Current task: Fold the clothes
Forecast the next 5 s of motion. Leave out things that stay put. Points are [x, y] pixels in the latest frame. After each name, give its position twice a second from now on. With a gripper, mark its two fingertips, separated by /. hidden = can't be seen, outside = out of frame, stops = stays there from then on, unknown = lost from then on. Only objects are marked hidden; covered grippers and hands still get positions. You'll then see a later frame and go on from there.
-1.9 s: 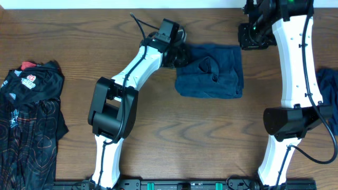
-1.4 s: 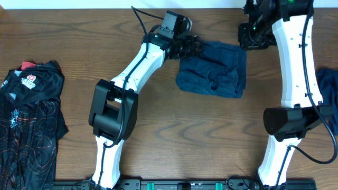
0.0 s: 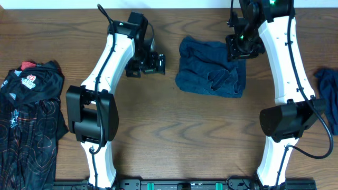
navy blue garment: [212, 68] [212, 68] [212, 68] [212, 68] [214, 67] [223, 69] [231, 72] stops
robot's left gripper: [142, 76]/[164, 74] [142, 80]/[165, 79] stops
robot's right gripper: [228, 60]/[238, 59] [216, 73]/[230, 71] [203, 69]/[223, 66] [209, 62]/[209, 62] [228, 39]/[228, 39] [240, 56]/[240, 56] [237, 73]/[256, 78] [231, 38]/[255, 43] [215, 37]/[236, 40] [215, 37]/[227, 38] [227, 38]/[227, 38]

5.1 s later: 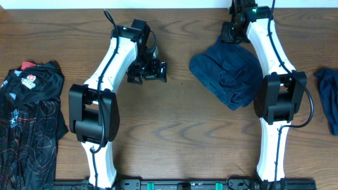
navy blue garment: [231, 73] [237, 78] [237, 79] [238, 80] [239, 81] [241, 83] [245, 86] [246, 87] [242, 85] [237, 82] [234, 80]
robot's left gripper: [143, 82]/[166, 81] [147, 80]/[169, 79] [181, 54]/[199, 53] [206, 69]/[224, 66] [212, 72]/[213, 72] [213, 74]/[213, 74] [215, 75]/[215, 75] [215, 76]/[215, 76] [215, 76]/[215, 76] [207, 70]/[207, 70] [205, 70]/[205, 69]
robot's right gripper: [229, 39]/[229, 39] [259, 48]/[259, 48] [252, 49]/[252, 49] [253, 52]/[253, 52] [255, 52]/[255, 52] [268, 59]/[268, 59] [283, 64]/[283, 64] [286, 65]/[296, 69] [269, 47]/[281, 51] [257, 61]/[266, 64] [241, 78]/[242, 78]

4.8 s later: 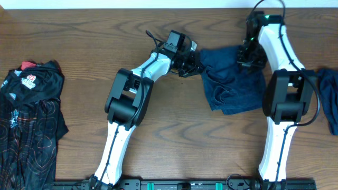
navy blue garment: [233, 80] [234, 79] [234, 79] [240, 81] [246, 74] [232, 69] [219, 72] [211, 76] [205, 77] [198, 76] [191, 74]
robot's left gripper: [205, 70]/[206, 69] [203, 69]/[204, 69] [203, 70]/[203, 70] [194, 48]/[198, 45] [177, 47]/[182, 45] [175, 53]/[180, 50] [166, 52]/[172, 50] [116, 50]/[121, 45] [102, 53]/[106, 48] stops
robot's right gripper: [240, 73]/[247, 74] [245, 80]/[247, 81] [247, 83]/[252, 85] [249, 80]/[261, 86] [247, 67]/[264, 71] [207, 63]/[226, 53] [195, 71]/[212, 58] [183, 83]/[195, 67] [171, 84]/[183, 66] [184, 56]/[205, 43] [199, 72]/[222, 65]

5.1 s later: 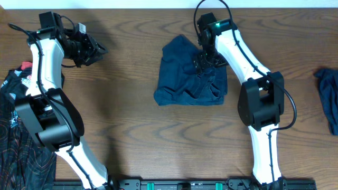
navy blue garment: [191, 74] [191, 74] [190, 74] [182, 75] [174, 75] [169, 76] [172, 76] [175, 77] [176, 77] [179, 76] [182, 75]
robot's left gripper: [102, 56]/[107, 51] [103, 58]/[108, 54] [103, 58]/[108, 54] [104, 60]/[108, 55] [106, 61]/[111, 57] [127, 75]/[133, 73] [130, 86]/[136, 85] [148, 88]/[154, 88] stops
robot's right gripper: [200, 72]/[222, 66] [208, 71]/[232, 70] [208, 78]/[228, 82] [194, 73]/[211, 79] [184, 71]/[198, 78] [180, 73]/[194, 79] [180, 73]/[193, 80] [178, 71]/[191, 78] [174, 70]/[187, 76] [185, 64]/[195, 72] [176, 67]/[188, 74]

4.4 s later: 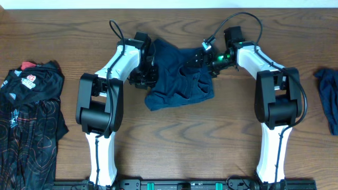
navy blue garment: [178, 76] [181, 75] [184, 75] [197, 74] [254, 70] [311, 67] [332, 80] [336, 90] [336, 96] [335, 100] [334, 100]
robot's left gripper: [148, 88]/[154, 88] [148, 88]/[154, 88] [147, 89]/[155, 89] [145, 90]/[160, 89] [148, 89]/[157, 89] [148, 89]/[157, 89] [148, 89]/[157, 88] [151, 89]/[160, 88] [153, 89]/[161, 89] [152, 89]/[166, 87] [152, 89]/[167, 87]
robot's right gripper: [185, 64]/[195, 73] [178, 66]/[190, 73] [182, 75]/[183, 75] [207, 63]/[207, 63] [270, 31]/[270, 31] outside outside outside outside outside outside

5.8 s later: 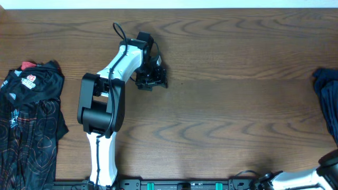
navy blue garment: [335, 104] [335, 104] [332, 102] [328, 99] [328, 98] [329, 94] [332, 97] [335, 99] [334, 99] [334, 101] [334, 103]
robot's left gripper: [153, 89]/[167, 88] [153, 89]/[167, 88] [153, 89]/[167, 88] [145, 84]/[161, 83] [139, 80]/[156, 80] [129, 82]/[146, 80] [129, 82]/[146, 80] [129, 79]/[146, 77] [117, 73]/[134, 70] [61, 62]/[86, 57] [36, 130]/[68, 124]
robot's right gripper: outside outside [334, 109]/[334, 109] [325, 93]/[325, 93] [300, 81]/[300, 81] [273, 94]/[273, 94] [289, 98]/[289, 98] [306, 99]/[306, 99] [287, 64]/[287, 64] [305, 42]/[305, 42] [318, 76]/[320, 76]

